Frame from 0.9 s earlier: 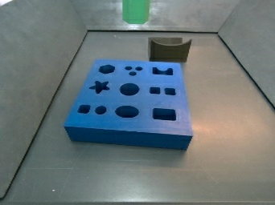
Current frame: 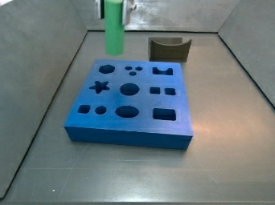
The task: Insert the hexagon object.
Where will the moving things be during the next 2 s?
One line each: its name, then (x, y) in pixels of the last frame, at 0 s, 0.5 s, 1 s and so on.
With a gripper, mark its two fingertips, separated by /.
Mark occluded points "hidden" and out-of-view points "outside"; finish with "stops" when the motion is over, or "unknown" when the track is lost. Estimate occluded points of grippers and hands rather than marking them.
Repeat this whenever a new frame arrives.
green hexagonal peg: (114, 27) (112, 35) (109, 44) (106, 53) (102, 66)
robot gripper: (102, 18)/(125, 24) (101, 28)/(121, 35) (99, 37)/(117, 46) (98, 47)/(113, 56) (93, 61)/(108, 69)

